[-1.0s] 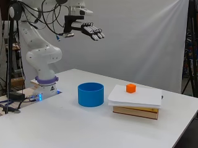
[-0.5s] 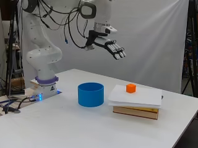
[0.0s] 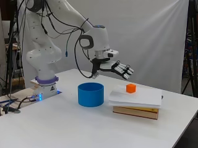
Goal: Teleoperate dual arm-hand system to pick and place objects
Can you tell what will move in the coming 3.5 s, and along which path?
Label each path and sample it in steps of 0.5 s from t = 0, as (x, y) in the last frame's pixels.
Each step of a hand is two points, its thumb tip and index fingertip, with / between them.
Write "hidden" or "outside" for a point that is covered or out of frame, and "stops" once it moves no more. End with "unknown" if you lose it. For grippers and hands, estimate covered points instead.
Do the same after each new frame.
orange cube: (131, 88) (131, 88) (124, 76) (117, 65) (110, 53) (103, 69) (95, 85) (90, 94)
stack of white paper: (136, 97) (136, 97) (134, 97) (133, 97) stops
robot hand: (122, 70)/(133, 72) (126, 79)/(137, 80) (119, 71)/(129, 70) (113, 62)/(122, 60) (106, 54)/(114, 51) (102, 61)/(111, 59) (98, 68)/(108, 68) (95, 72)/(107, 74)

